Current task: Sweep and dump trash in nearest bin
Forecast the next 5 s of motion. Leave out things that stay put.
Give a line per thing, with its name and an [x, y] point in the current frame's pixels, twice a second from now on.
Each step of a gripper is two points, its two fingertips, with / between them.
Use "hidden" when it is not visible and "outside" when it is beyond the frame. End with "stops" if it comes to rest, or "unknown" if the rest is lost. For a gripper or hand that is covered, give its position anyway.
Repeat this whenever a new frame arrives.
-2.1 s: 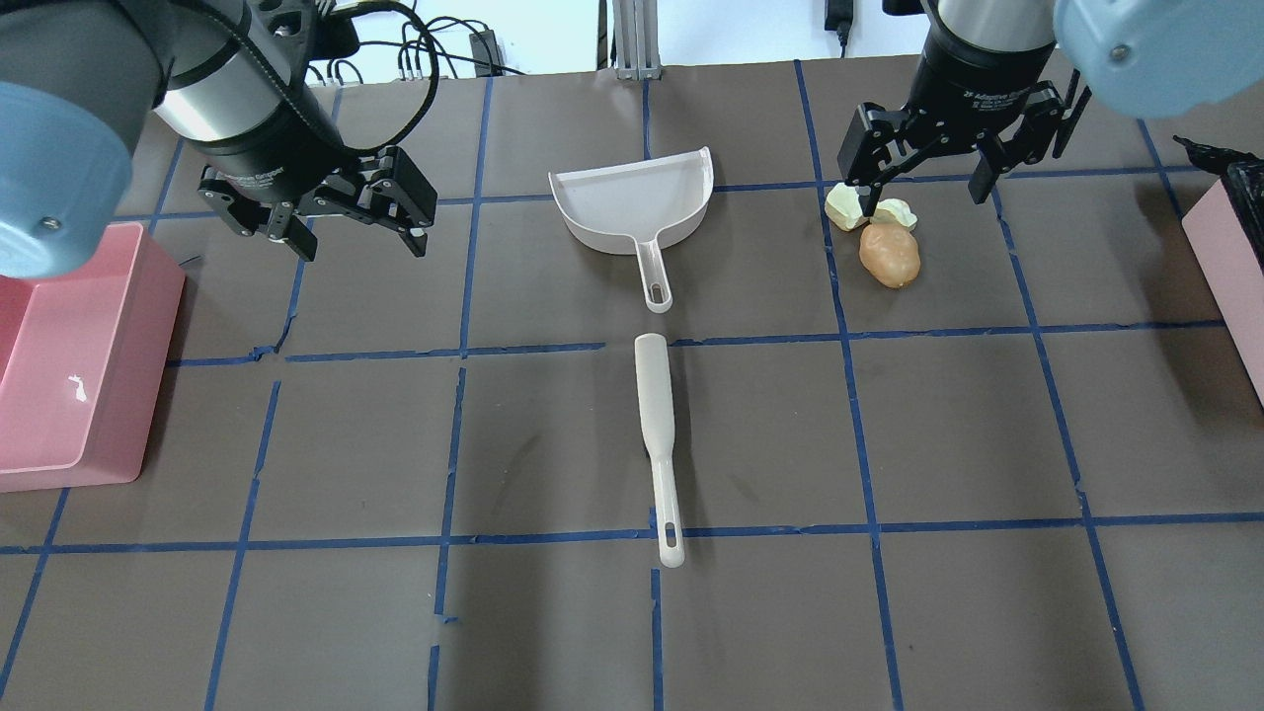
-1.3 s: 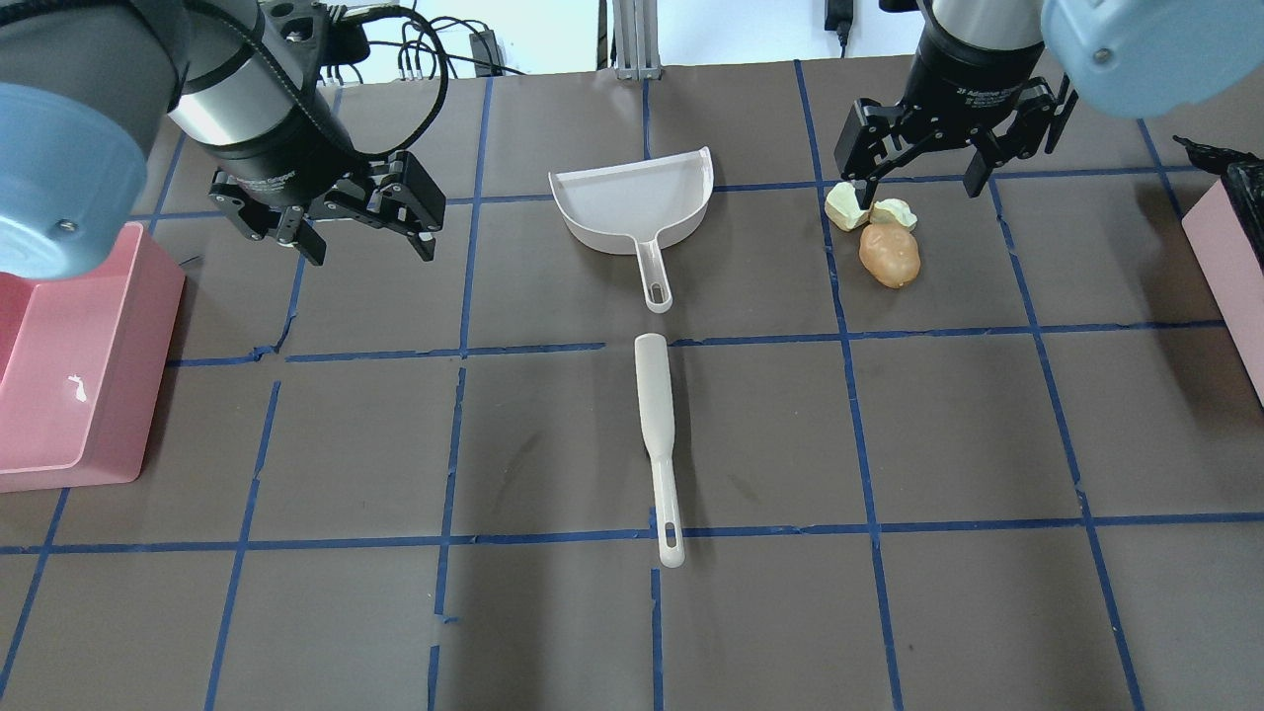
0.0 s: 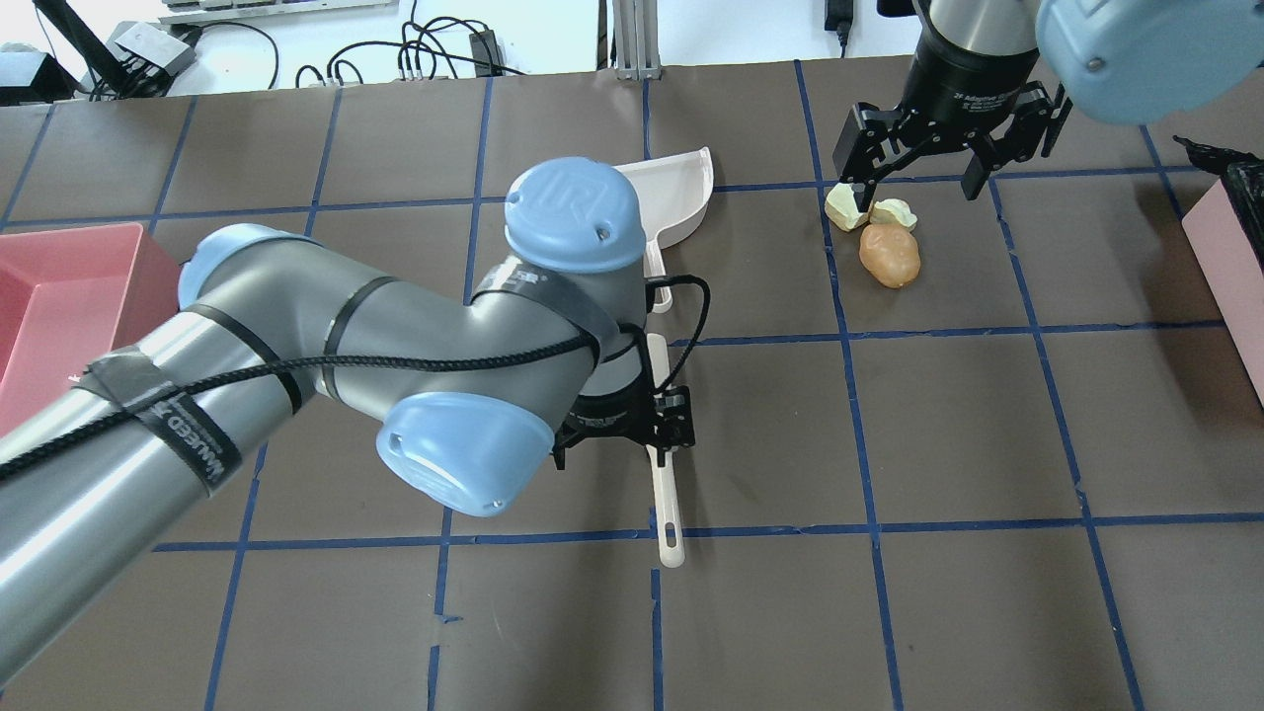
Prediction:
white hand brush: [658, 438] [658, 438] [658, 438] [658, 438] [658, 438] [656, 440] [656, 433] [656, 401] [557, 295] [458, 189] [402, 133]
robot's left gripper: [565, 456]/[655, 453] [619, 490]/[701, 496] [626, 510]/[702, 518] [628, 519]/[695, 527] [634, 522]/[688, 528] [647, 524]/[677, 527] [652, 519]/[675, 521] [648, 494]/[673, 494] [592, 373]/[621, 368] [446, 260]/[476, 257] [347, 243]/[378, 246]
robot's right gripper: [864, 205]/[962, 194] [863, 201]/[962, 189] [864, 206]/[963, 194] [863, 207]/[962, 196] [862, 210]/[960, 199] [861, 211]/[959, 200] [862, 210]/[959, 199] [862, 211]/[959, 199] [855, 218]/[951, 206] [788, 222]/[874, 211] [672, 252]/[751, 239]

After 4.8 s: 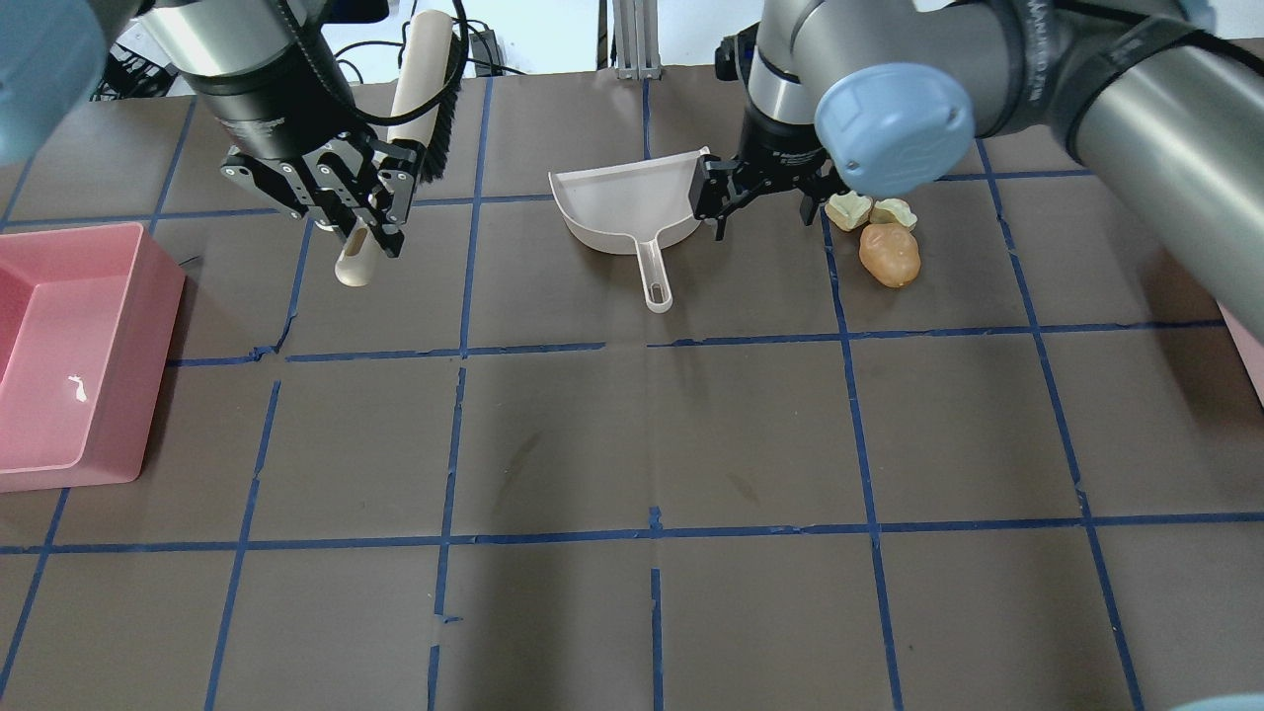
white dustpan: [636, 209] [636, 209] [636, 209] [636, 209] [636, 209] [636, 209] [636, 209] [641, 207] [673, 187] [740, 145] [853, 113]
robot's right gripper: [722, 234]/[804, 222] [634, 270]/[710, 259] [618, 289]/[687, 280] [625, 295]/[691, 288] [627, 297]/[688, 290] [630, 299]/[685, 293] [643, 299]/[674, 295] [649, 298]/[673, 296] [673, 275]/[698, 271] [777, 218]/[803, 212] [946, 184]/[971, 175]

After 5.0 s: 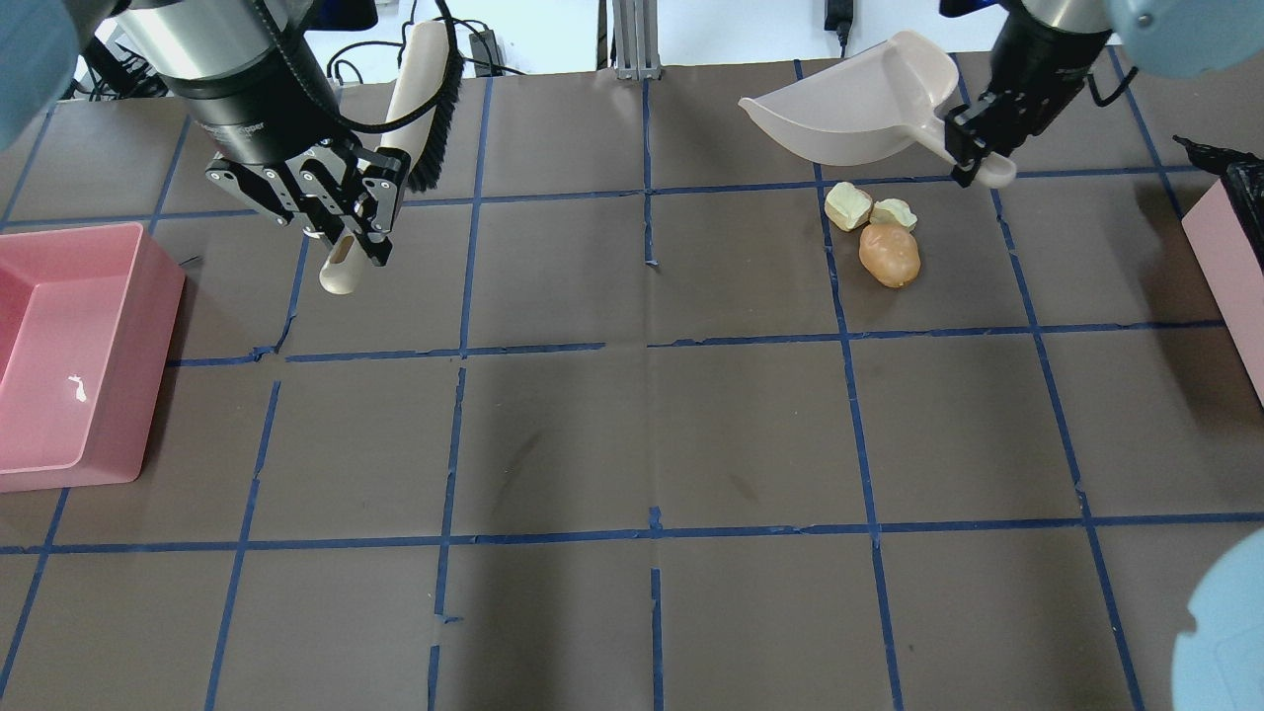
white hand brush: [399, 142] [402, 142] [419, 144] [438, 145] [507, 136] [650, 140] [747, 164] [779, 204] [811, 244] [824, 252] [828, 250]
white dustpan: [865, 111] [992, 121] [1024, 155] [1044, 192] [1049, 217] [1025, 224] [1007, 230] [1001, 231] [996, 232] [988, 233] [982, 233]
robot's left gripper: [353, 253]/[383, 255] [355, 253]/[386, 255] [357, 252]/[388, 255] [377, 256]/[408, 257] [473, 241]/[502, 243] [604, 247]/[629, 256] [721, 248]/[743, 257] [791, 281]/[813, 279] [831, 342]/[851, 340] [848, 337]/[868, 333] [863, 326]/[881, 319]
robot's right gripper: [963, 182]/[987, 172] [1142, 178]/[1160, 162] [1241, 195]/[1248, 175] [1255, 210]/[1252, 188] [1219, 219]/[1214, 198] [1175, 217]/[1170, 196] [1165, 218]/[1158, 198] [1155, 217]/[1148, 197] [1151, 219]/[1145, 199] [1148, 217]/[1142, 197] [1135, 215]/[1129, 196]

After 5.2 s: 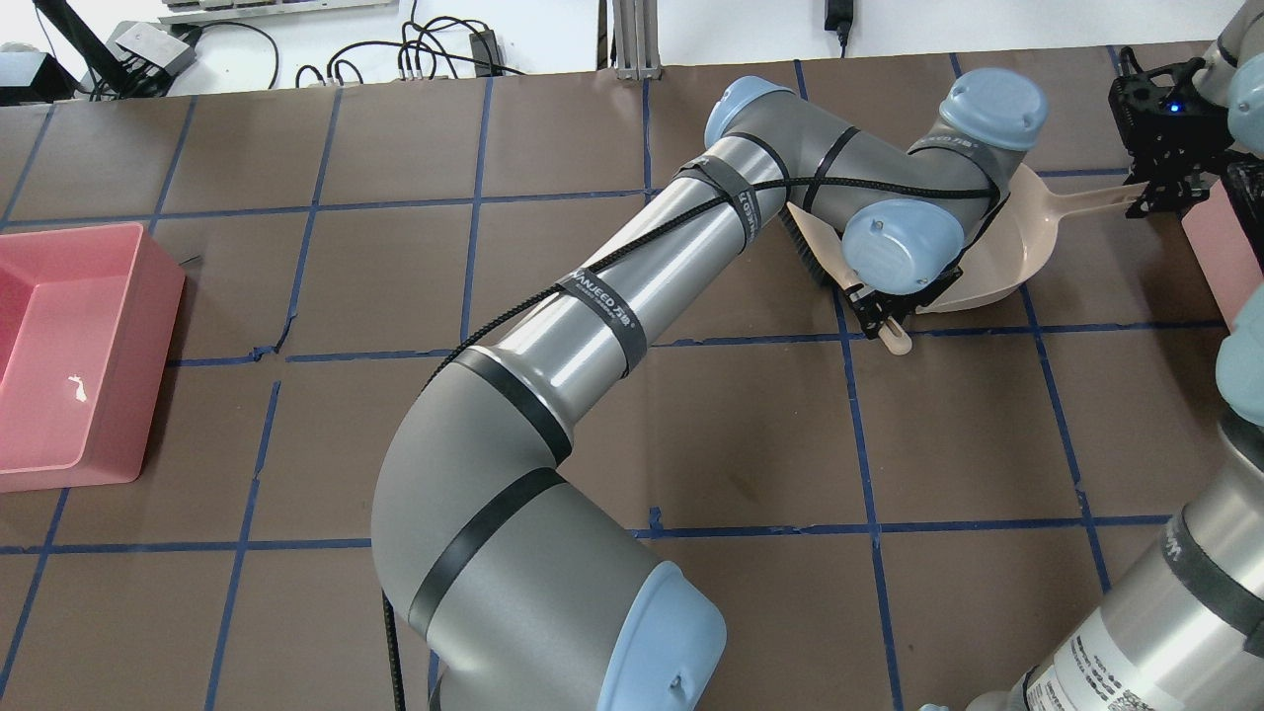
white hand brush: [829, 251] [882, 264] [952, 259] [978, 249] [948, 248] [918, 247] [869, 263] [881, 287] [932, 280] [964, 287] [942, 295]
robot's left gripper: [866, 330]/[885, 324] [893, 345]/[913, 342] [946, 340]/[969, 341] [957, 332]/[981, 336] [949, 336]/[972, 340] [930, 335]/[954, 335] [899, 350]/[919, 344] [904, 364]/[923, 357] [933, 363]/[955, 360] [955, 367]/[978, 369] [941, 369]/[964, 370]

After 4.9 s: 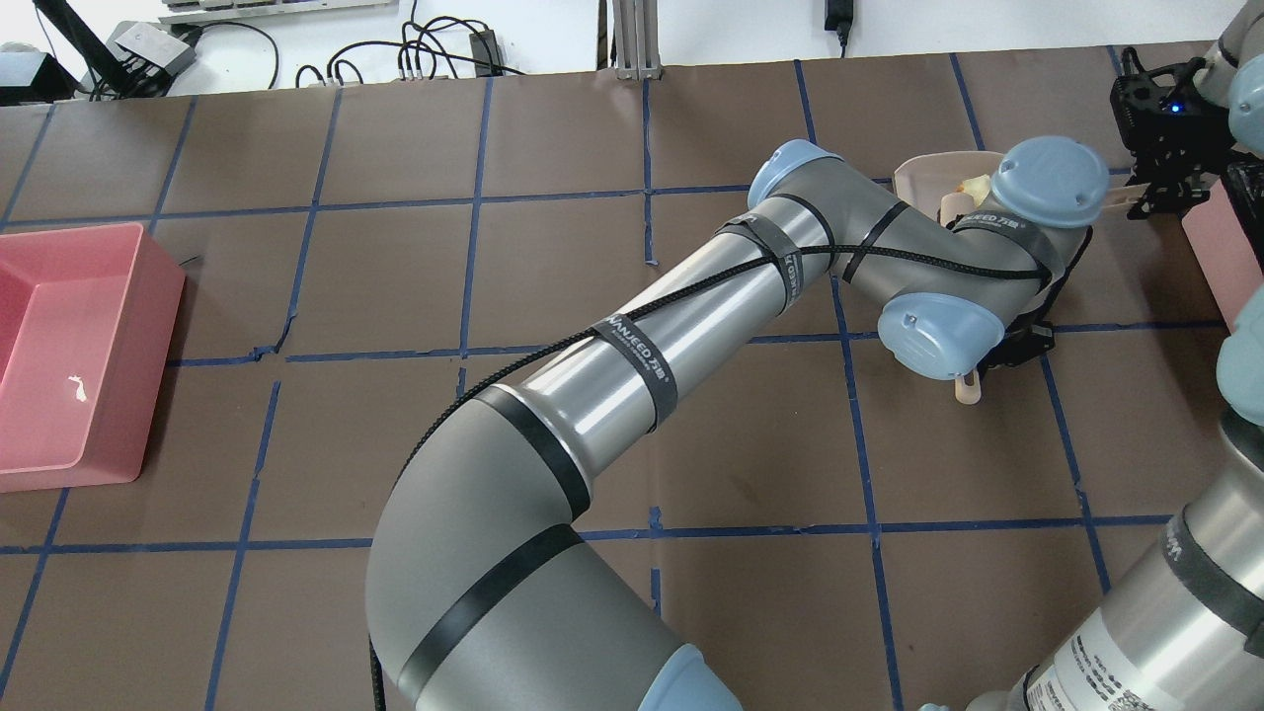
white hand brush: [960, 288] [867, 324] [773, 360] [713, 391] [687, 417] [662, 442] [654, 452] stops
white dustpan: [982, 229] [983, 226] [985, 223] [1027, 208] [1114, 180] [1200, 151] [1254, 150] hidden hidden hidden hidden
brown potato: hidden hidden hidden [1047, 238] [1134, 214] [1222, 191] hidden hidden hidden hidden hidden
pale yellow food chunk: [978, 194] [978, 192] [979, 190] [1027, 180] [1127, 160] [1227, 141] hidden hidden hidden hidden hidden
small whitish food chunk: hidden hidden hidden [1026, 207] [1122, 183] [1219, 158] hidden hidden hidden hidden hidden
robot's left gripper: [947, 369]/[971, 370] [911, 361]/[934, 362] [794, 388]/[817, 388] [666, 520]/[691, 520] [647, 535]/[671, 533] [644, 538]/[668, 537] [644, 539]/[668, 538] [642, 540]/[668, 539] [639, 541]/[671, 539] [631, 539]/[680, 536] [617, 484]/[699, 476]
robot's right gripper: [1137, 217]/[1132, 197] [1135, 218]/[1130, 198] [1138, 217]/[1133, 197] [1154, 217]/[1151, 197] [1239, 188]/[1243, 166] outside outside outside outside outside outside

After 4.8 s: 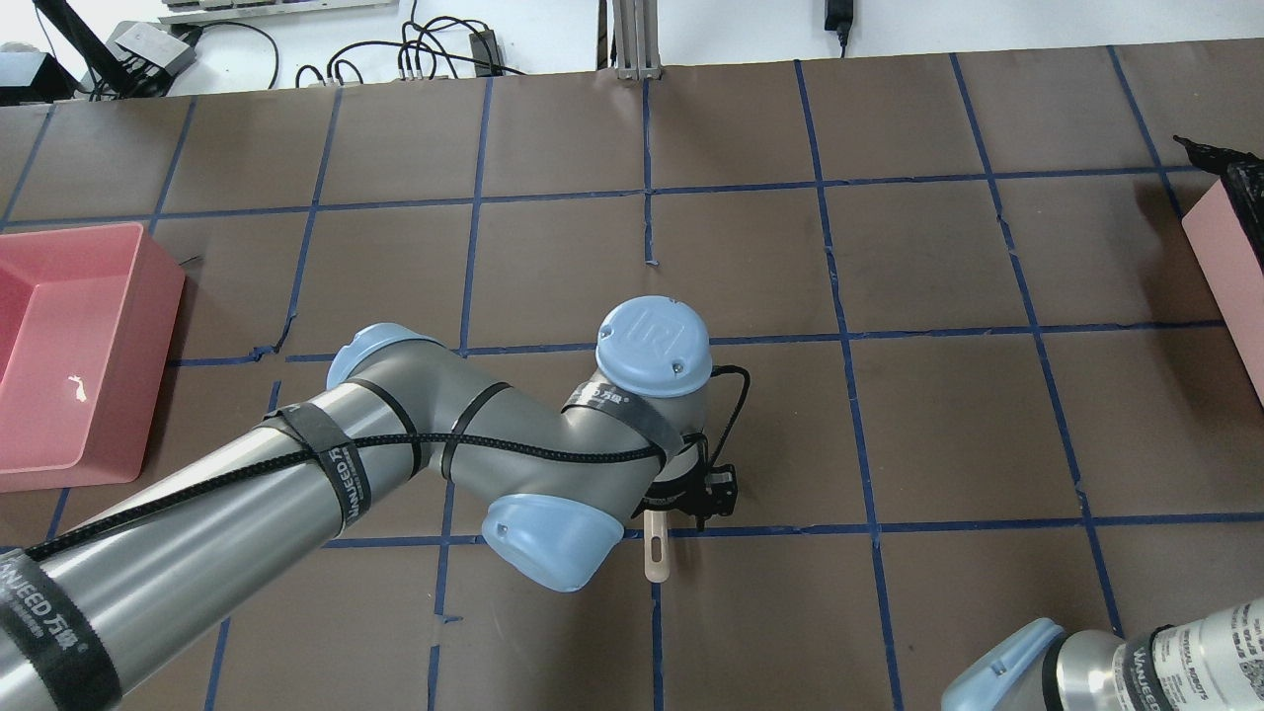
white dustpan: hidden hidden hidden hidden hidden hidden [1256, 103] [1174, 63] [1056, 51] [932, 62] [814, 92]
robot's left gripper: [626, 523]/[692, 519] [590, 418]/[675, 406] [462, 295]/[559, 291] [409, 246]/[506, 259] [400, 230]/[497, 241] [395, 233]/[493, 244] stops
robot's right gripper: outside outside outside outside outside outside outside outside [1190, 110]/[1213, 90] [1024, 125]/[1050, 112] [875, 167]/[903, 159]

